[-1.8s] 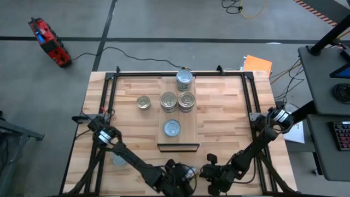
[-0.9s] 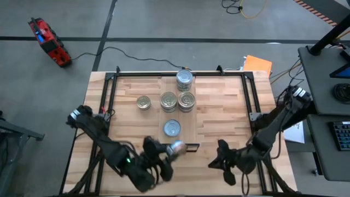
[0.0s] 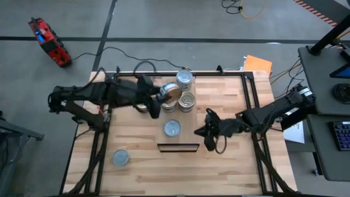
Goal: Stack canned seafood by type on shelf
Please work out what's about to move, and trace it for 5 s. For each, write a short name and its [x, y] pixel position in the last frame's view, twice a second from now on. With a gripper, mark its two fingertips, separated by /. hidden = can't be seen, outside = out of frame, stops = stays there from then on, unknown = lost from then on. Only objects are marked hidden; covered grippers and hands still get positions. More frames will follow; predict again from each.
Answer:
robot's left gripper: [167, 90]/[171, 96] [161, 93]/[162, 93] [161, 94]/[162, 93] [163, 95]/[165, 94] [163, 95]/[165, 94] [163, 95]/[165, 93] [163, 96]/[166, 93] [163, 96]/[165, 92] [163, 98]/[166, 94] [163, 99]/[166, 95] [163, 101]/[166, 98]
robot's right gripper: [195, 133]/[195, 133] [192, 121]/[192, 121] [192, 120]/[192, 120] stops

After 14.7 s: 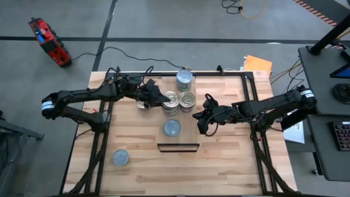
robot's right gripper: [193, 115]/[193, 115] [193, 115]/[193, 115] [193, 115]/[193, 115] [193, 115]/[193, 115] [193, 115]/[193, 115] [192, 114]/[192, 114] [177, 99]/[177, 99] stops

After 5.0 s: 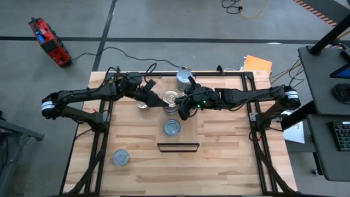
robot's left gripper: [166, 104]/[169, 105] [167, 104]/[168, 107] [166, 104]/[167, 107] [166, 105]/[167, 107] [165, 105]/[167, 107] [165, 107]/[166, 108] [165, 107]/[166, 109] stops
robot's right gripper: [176, 100]/[176, 100] [176, 101]/[176, 101] [176, 101]/[176, 101] [176, 101]/[176, 101] [176, 101]/[176, 101] [176, 101]/[176, 101] [176, 101]/[176, 101] [175, 101]/[175, 101] [170, 92]/[170, 92] [169, 87]/[169, 87] [166, 91]/[166, 91]

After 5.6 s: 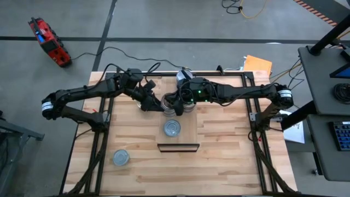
robot's left gripper: [163, 105]/[164, 110] [162, 105]/[163, 110] [162, 103]/[163, 108] [162, 103]/[163, 107] [159, 101]/[161, 106] [157, 94]/[158, 101] [153, 101]/[155, 106] [150, 110]/[150, 119] [162, 121]/[162, 121] [167, 118]/[167, 118] [168, 110]/[168, 110]
robot's right gripper: [165, 98]/[165, 98] [166, 99]/[166, 99] [166, 100]/[166, 100] [165, 97]/[165, 97] [166, 99]/[166, 99] [167, 100]/[167, 100] [181, 121]/[181, 121] [177, 120]/[177, 120] [184, 116]/[184, 116] [185, 114]/[185, 114] [185, 113]/[185, 113]

